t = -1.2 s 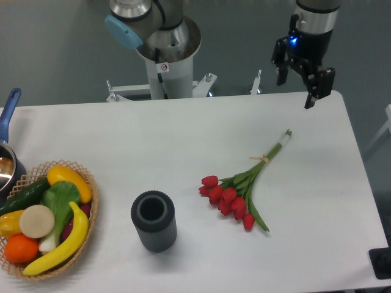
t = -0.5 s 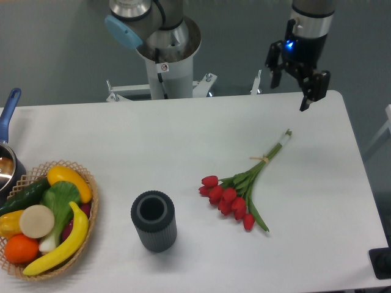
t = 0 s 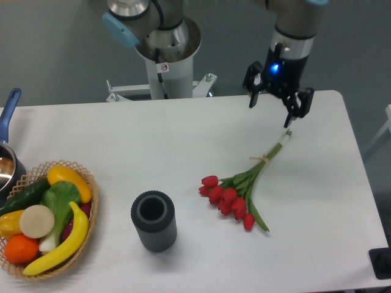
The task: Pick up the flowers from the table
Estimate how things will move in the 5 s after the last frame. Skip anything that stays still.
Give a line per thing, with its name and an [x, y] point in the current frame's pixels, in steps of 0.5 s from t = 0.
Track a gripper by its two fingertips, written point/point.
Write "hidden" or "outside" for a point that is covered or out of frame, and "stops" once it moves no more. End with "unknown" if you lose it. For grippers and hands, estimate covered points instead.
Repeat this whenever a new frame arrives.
gripper: [286, 124]/[253, 107] [267, 152]/[236, 133] [266, 170]/[237, 150] [267, 176]/[241, 155] [266, 183]/[241, 162] [263, 186]/[239, 166] [260, 189]/[236, 169] [256, 192]/[232, 171] [255, 192]/[232, 171] [254, 192]/[232, 171] [249, 189]/[236, 177]

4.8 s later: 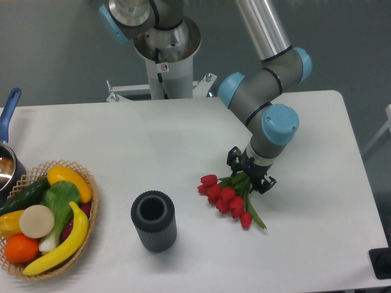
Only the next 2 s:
red tulip bouquet: [244, 180] [245, 180] [250, 177] [243, 167] [237, 154]
gripper: [251, 190]/[234, 175] [248, 187]/[240, 180] [255, 185]/[247, 179] [250, 175]/[239, 168] [239, 163]/[226, 156]

